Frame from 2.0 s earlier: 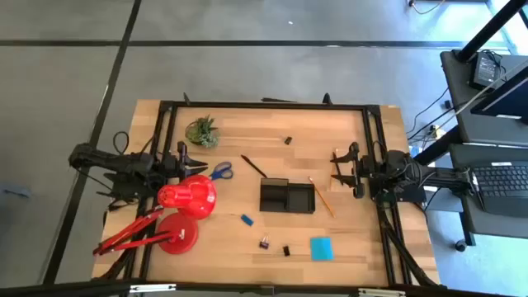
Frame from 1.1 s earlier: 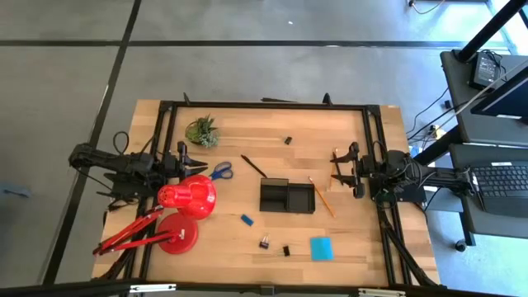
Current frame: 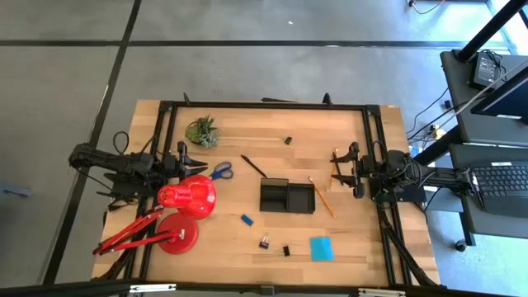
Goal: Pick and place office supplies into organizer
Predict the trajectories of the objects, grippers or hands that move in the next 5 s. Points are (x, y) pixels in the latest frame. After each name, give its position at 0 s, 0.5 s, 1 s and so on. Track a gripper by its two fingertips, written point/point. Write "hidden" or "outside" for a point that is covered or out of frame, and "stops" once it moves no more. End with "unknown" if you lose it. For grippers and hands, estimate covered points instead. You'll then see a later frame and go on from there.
robot's right gripper: (331, 176)/(330, 162) (331, 176)/(330, 162) (331, 176)/(330, 162) (331, 176)/(330, 162) (331, 176)/(330, 162) (331, 176)/(330, 162) (332, 175)/(330, 162) (332, 174)/(330, 163) (329, 170)/(329, 159) (328, 158)/(333, 150) (326, 159)/(333, 152)

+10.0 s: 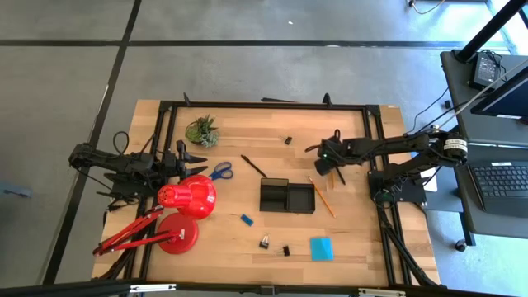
black pen: (338, 168) (341, 167) (344, 167) (347, 166) (347, 165) (343, 163) (315, 158) (283, 165) (278, 175) (274, 185) (273, 187)
robot's right gripper: (328, 159)/(333, 157) (331, 158)/(336, 155) (333, 157)/(339, 154) (338, 158)/(343, 156) (339, 158)/(341, 157) (336, 153)/(338, 152) (301, 148)/(302, 146) (272, 164)/(272, 162) (276, 171)/(276, 169) (264, 183)/(264, 181) (265, 188)/(265, 185)

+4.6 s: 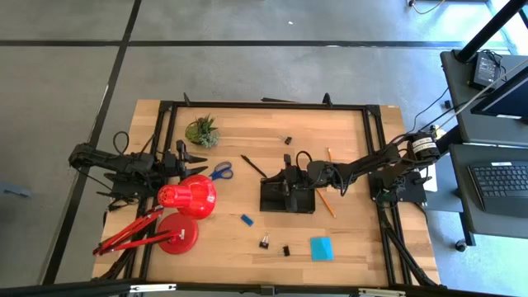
robot's right gripper: (263, 185)/(263, 183) (266, 186)/(266, 184) (267, 185)/(267, 183) (267, 186)/(267, 181) (283, 176)/(284, 169) (321, 140)/(327, 137) (328, 142)/(335, 140) (327, 147)/(333, 145) (325, 150)/(331, 148) stops

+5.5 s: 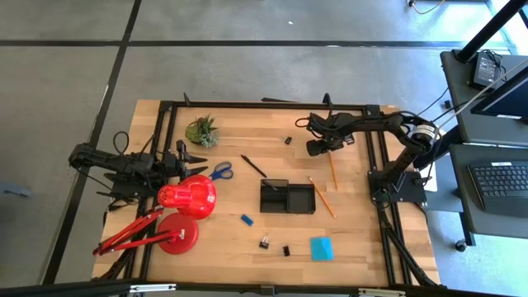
orange pencil: (332, 169) (332, 169) (332, 169) (334, 169) (335, 168) (336, 168) (329, 167) (304, 149) (286, 155) hidden (270, 187)
robot's right gripper: (325, 153)/(331, 151) (325, 155)/(331, 153) (325, 155)/(329, 154) (326, 154)/(329, 153) (327, 154)/(328, 153) (326, 153)/(327, 153) (316, 150)/(316, 149) (289, 136)/(290, 136) (261, 160)/(261, 159) (256, 176)/(256, 175) (274, 172)/(274, 172)

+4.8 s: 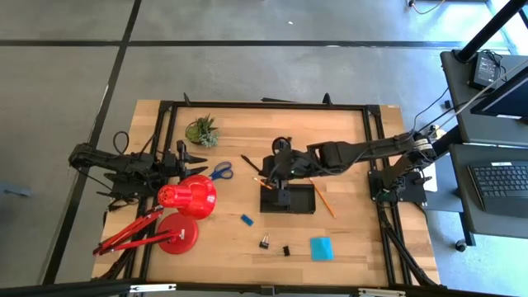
orange pencil: (322, 197) (322, 197) (322, 197) (322, 197) (322, 197) (322, 197) (323, 196) (322, 197) (321, 197) (323, 192) (322, 181)
robot's right gripper: (260, 175)/(260, 174) (295, 175)/(295, 174) (318, 173)/(318, 172) (320, 182)/(325, 176) (325, 194)/(331, 187) (324, 202)/(329, 197) (325, 205)/(330, 199) (327, 204)/(328, 202) (327, 201)/(329, 200) (329, 191)/(329, 191) (326, 181)/(327, 180)

